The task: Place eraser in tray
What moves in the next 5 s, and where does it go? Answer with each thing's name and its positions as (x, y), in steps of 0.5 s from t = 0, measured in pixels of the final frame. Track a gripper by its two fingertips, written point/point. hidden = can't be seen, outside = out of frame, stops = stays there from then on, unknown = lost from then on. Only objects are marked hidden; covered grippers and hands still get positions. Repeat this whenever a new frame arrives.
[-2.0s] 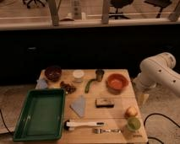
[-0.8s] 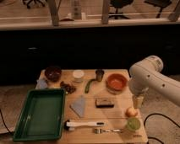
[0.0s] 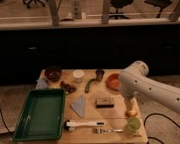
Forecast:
robot's right gripper: (128, 109)/(118, 90) (123, 109)/(113, 90) (119, 108)/(109, 91) (116, 108)/(107, 91) (113, 108)/(105, 92) (111, 109)/(103, 93) (110, 109)/(102, 93) (110, 110)/(102, 94) stops

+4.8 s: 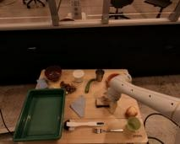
wooden eraser with black felt: (105, 103) (105, 103) (105, 104) (105, 103) (103, 102) (99, 102) (94, 101) (89, 101) (82, 101) (75, 100) (68, 100)
robot's right gripper: (110, 110)/(103, 95) (109, 109)/(104, 97) (107, 104)/(106, 101) (108, 103)/(108, 101) (107, 101)/(106, 100) (103, 100)/(102, 99) (97, 99)/(97, 98) (91, 99)/(91, 98) (86, 98)/(85, 97) (79, 98)/(78, 96) (71, 97)/(70, 96)

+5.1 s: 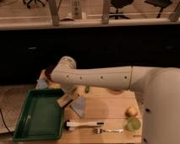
wooden eraser with black felt: (66, 99) (60, 101) (57, 103) (54, 105) (53, 107) (51, 108) (50, 110) (50, 111) (50, 112) (51, 113) (52, 114)
robot's right gripper: (70, 97)/(69, 96) (65, 98)/(64, 97) (60, 100)/(59, 100) (58, 102)/(57, 101) (57, 103)/(55, 103) (55, 104)/(53, 104) (53, 106)/(52, 105) (53, 107)/(52, 107) (53, 108)/(52, 108) (54, 110)/(52, 109) (54, 110)/(53, 110)

